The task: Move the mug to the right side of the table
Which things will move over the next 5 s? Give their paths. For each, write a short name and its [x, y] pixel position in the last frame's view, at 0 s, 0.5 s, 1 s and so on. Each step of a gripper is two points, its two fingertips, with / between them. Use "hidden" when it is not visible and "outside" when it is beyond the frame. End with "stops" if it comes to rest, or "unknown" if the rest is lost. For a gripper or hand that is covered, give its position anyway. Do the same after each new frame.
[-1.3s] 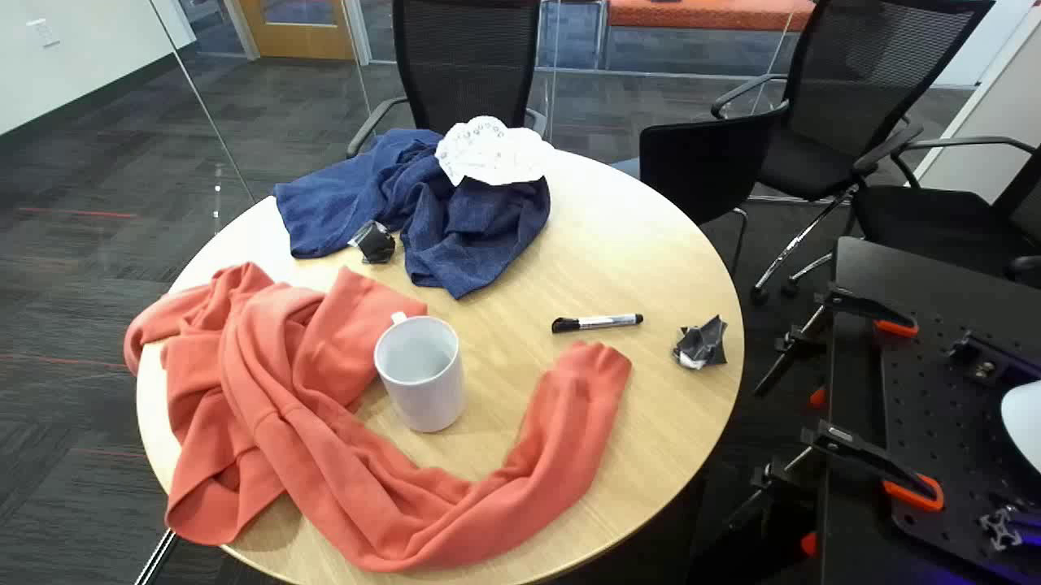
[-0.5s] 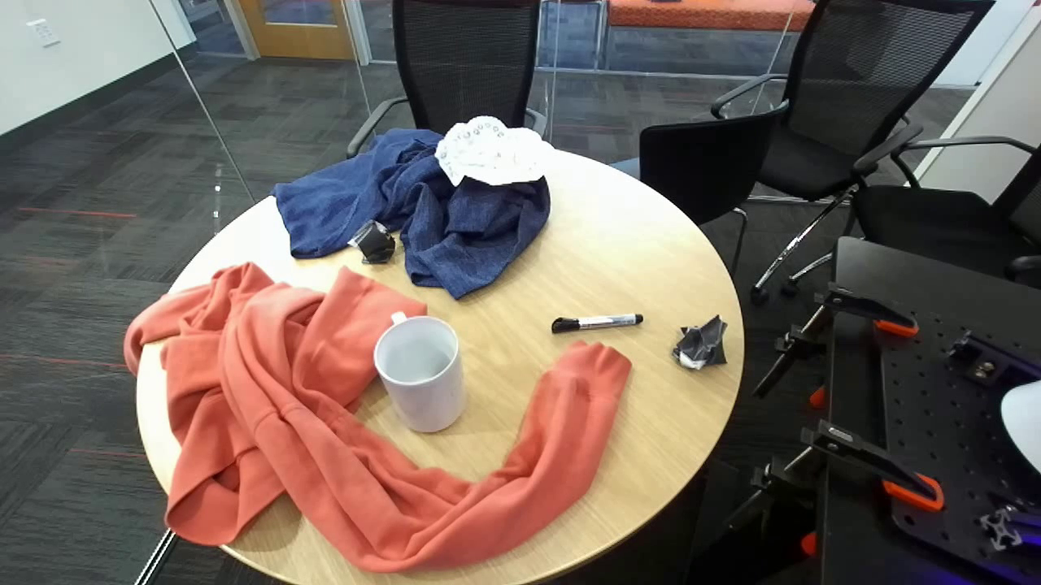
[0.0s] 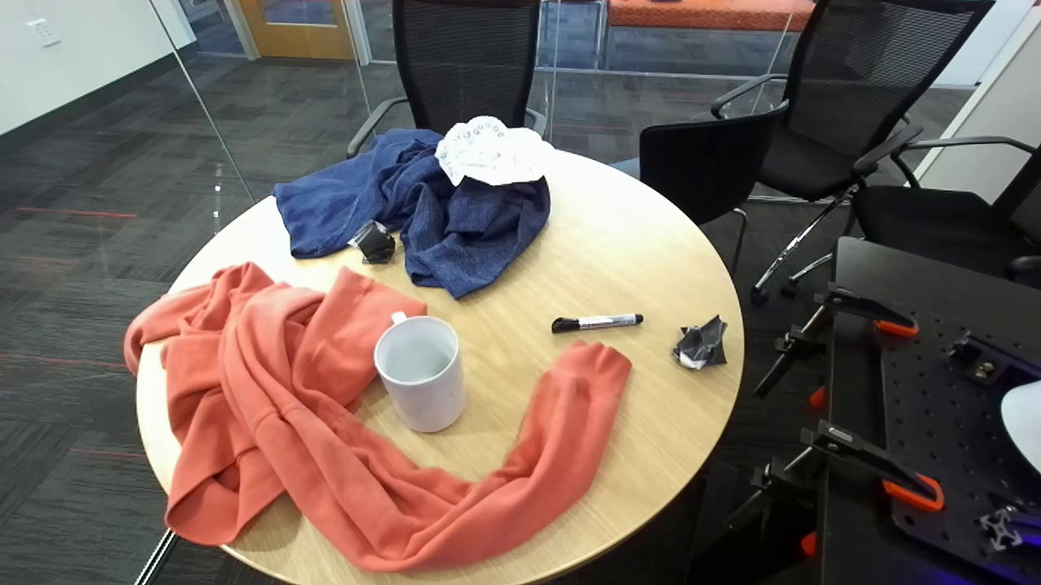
white mug: [420, 372] [420, 372] [420, 372] [420, 372] [420, 372] [420, 372] [420, 372] [420, 372] [420, 372] [420, 372] [434, 348]
gripper: outside [581, 72]/[547, 111] [534, 163]/[502, 220] [515, 213]/[488, 279] [516, 216]/[487, 281] [503, 231]/[471, 292] [480, 253]/[443, 307] [461, 281]/[423, 336] [461, 290]/[423, 346] [468, 314]/[440, 360] [458, 338]/[450, 352]

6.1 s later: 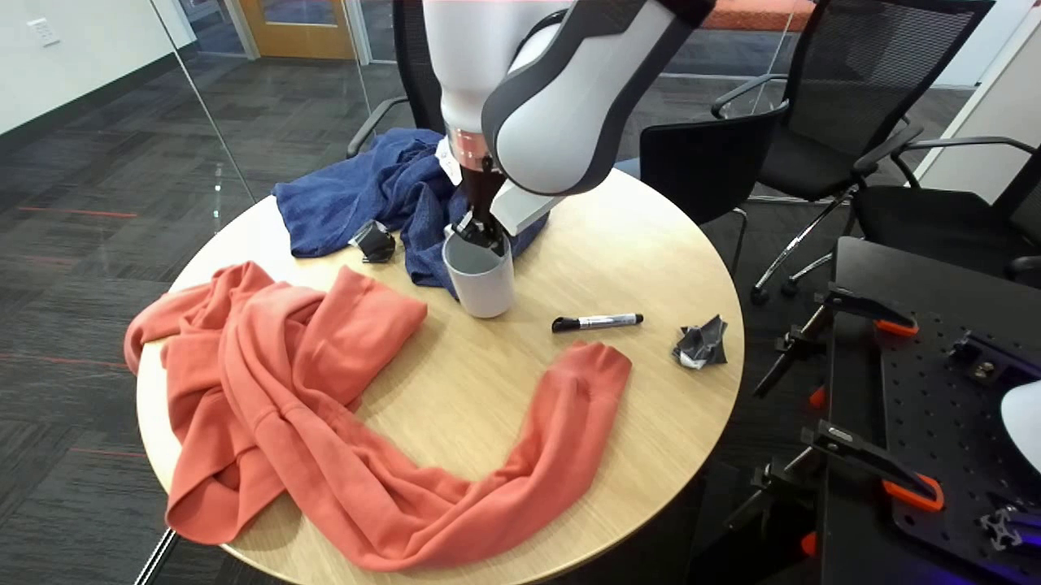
white mug: [480, 271] [520, 238] [560, 216] [597, 202] [615, 193] [614, 191] [612, 190] [612, 189] [608, 188] [604, 191] [602, 201]
gripper: [503, 246]/[498, 250] [549, 216]/[543, 219] [589, 202]/[583, 203] [627, 194]/[621, 194] [646, 188]/[640, 187] [644, 188]/[638, 186] [641, 189]/[635, 187] [640, 189]/[634, 187] [639, 188]/[633, 186] [635, 203]/[629, 201] [632, 210]/[618, 206]

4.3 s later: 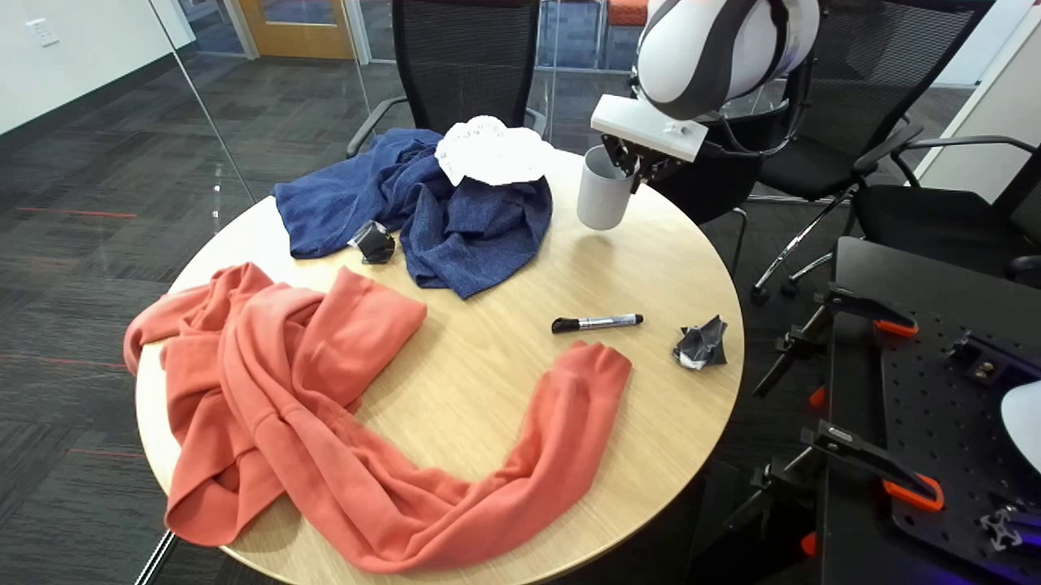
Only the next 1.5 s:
white mug: [605, 187] [603, 197] [601, 206] [600, 213]
gripper: [634, 188]/[629, 186] [631, 211]/[625, 209] [638, 204]/[609, 193] [660, 166]/[604, 150]

